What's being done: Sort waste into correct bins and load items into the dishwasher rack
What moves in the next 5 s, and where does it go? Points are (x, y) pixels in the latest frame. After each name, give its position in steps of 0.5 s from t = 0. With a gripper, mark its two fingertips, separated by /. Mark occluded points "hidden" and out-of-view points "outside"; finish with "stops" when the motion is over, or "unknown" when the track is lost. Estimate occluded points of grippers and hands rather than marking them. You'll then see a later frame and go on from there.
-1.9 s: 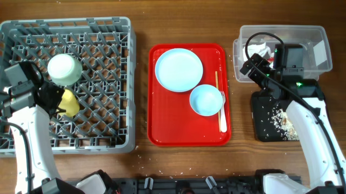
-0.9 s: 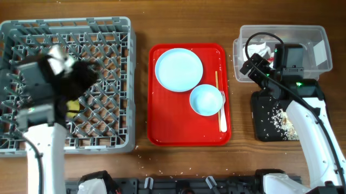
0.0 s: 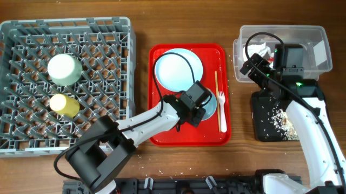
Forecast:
light blue bowl: (201, 104) (194, 107) (190, 109) (190, 109) (179, 98) (118, 60) (46, 73) (40, 83) (33, 93) (30, 102) (31, 108)
robot's left gripper: (196, 112)/(196, 112) (184, 102)/(194, 108) (204, 117)/(213, 127) (205, 116)/(209, 120) (204, 119)/(204, 119) (121, 55)/(121, 55) (43, 66)/(43, 66) (25, 75)/(25, 75) (22, 81)/(22, 81) (19, 100)/(7, 90) (10, 94)/(10, 94)

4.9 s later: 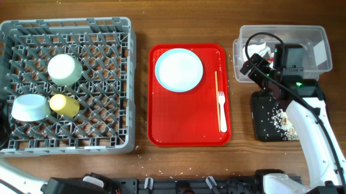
light blue plate: (179, 70) (179, 70) (179, 70) (179, 70) (179, 70) (172, 54) (139, 39) (120, 40) (125, 40) stops
robot's left gripper: (6, 104)/(4, 99) (31, 102)/(31, 101) (55, 94)/(54, 81) (166, 77)/(188, 82) (198, 76)/(206, 84) (203, 70)/(203, 70) (128, 28)/(128, 28) (113, 32)/(117, 24) (77, 48)/(95, 36) (15, 88)/(23, 61) (15, 88)/(23, 61)
robot's right gripper: (245, 64)/(266, 80) (245, 64)/(266, 80) (245, 64)/(266, 80) (245, 64)/(266, 80) (245, 64)/(266, 80) (245, 64)/(266, 80) (245, 64)/(266, 80) (245, 64)/(266, 80) (245, 64)/(266, 80) (228, 59)/(246, 74) (207, 103)/(221, 105)

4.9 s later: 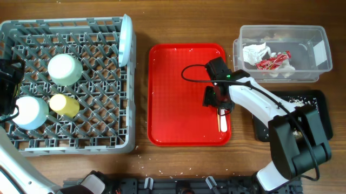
wooden chopstick: (218, 101) (214, 101) (148, 102) (118, 104) (118, 111) stops
white plastic fork: (223, 112) (223, 112) (223, 112) (223, 112) (223, 112) (223, 112) (214, 111) (204, 110) (200, 110) (199, 109) (192, 96)
robot's right gripper: (207, 102)/(221, 104) (213, 106)/(214, 106) (153, 82)/(153, 82) (113, 108)/(113, 108) (133, 99)/(146, 97) (218, 99)/(226, 101) (212, 109)/(220, 109) (202, 108)/(203, 108) (199, 105)/(199, 105) (195, 116)/(205, 117) (198, 115)/(198, 116)

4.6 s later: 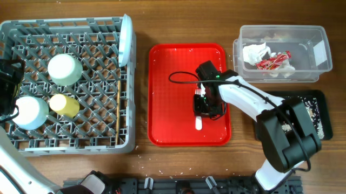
white plastic fork: (198, 109) (190, 92) (110, 106) (119, 109) (125, 112) stops
robot's right gripper: (195, 115)/(200, 116) (190, 101)/(190, 101) (109, 113)/(110, 113) (128, 105)/(135, 105) (214, 108)/(245, 113) (203, 108)/(232, 119) (228, 96)/(248, 100) (243, 98)/(263, 100) (249, 97)/(275, 99) stops

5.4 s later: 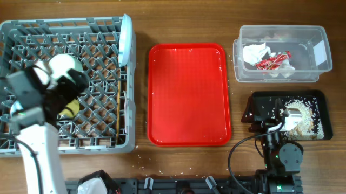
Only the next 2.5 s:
robot's left gripper: (65, 94)/(84, 76) (93, 112)/(117, 104) (92, 105)/(117, 102) (95, 103)/(123, 103) (99, 102)/(127, 105) (99, 102)/(127, 105)

